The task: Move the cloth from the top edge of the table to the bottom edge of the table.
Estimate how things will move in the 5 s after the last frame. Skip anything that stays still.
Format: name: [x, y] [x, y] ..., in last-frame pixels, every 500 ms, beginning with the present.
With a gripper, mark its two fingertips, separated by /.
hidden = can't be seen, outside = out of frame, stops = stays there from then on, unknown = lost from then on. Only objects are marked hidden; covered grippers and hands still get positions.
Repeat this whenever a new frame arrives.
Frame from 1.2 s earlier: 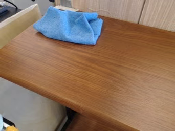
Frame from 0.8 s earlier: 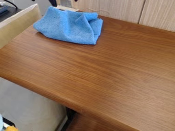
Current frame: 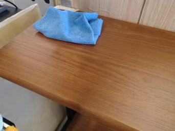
blue cloth: [69, 27] [69, 27] [69, 27] [69, 26] [69, 26] [70, 26] [73, 31] [76, 37] [74, 46] [72, 53] [72, 54]
black robot gripper: [48, 3]/[69, 0] [50, 7]/[68, 6] [52, 11]/[67, 11] [55, 11]/[66, 12] [58, 9]/[65, 10] [62, 9]/[66, 9] [70, 16]/[75, 17] [76, 27]/[81, 29] [71, 55]/[76, 57] [72, 73]/[78, 77] [73, 74]/[82, 79]

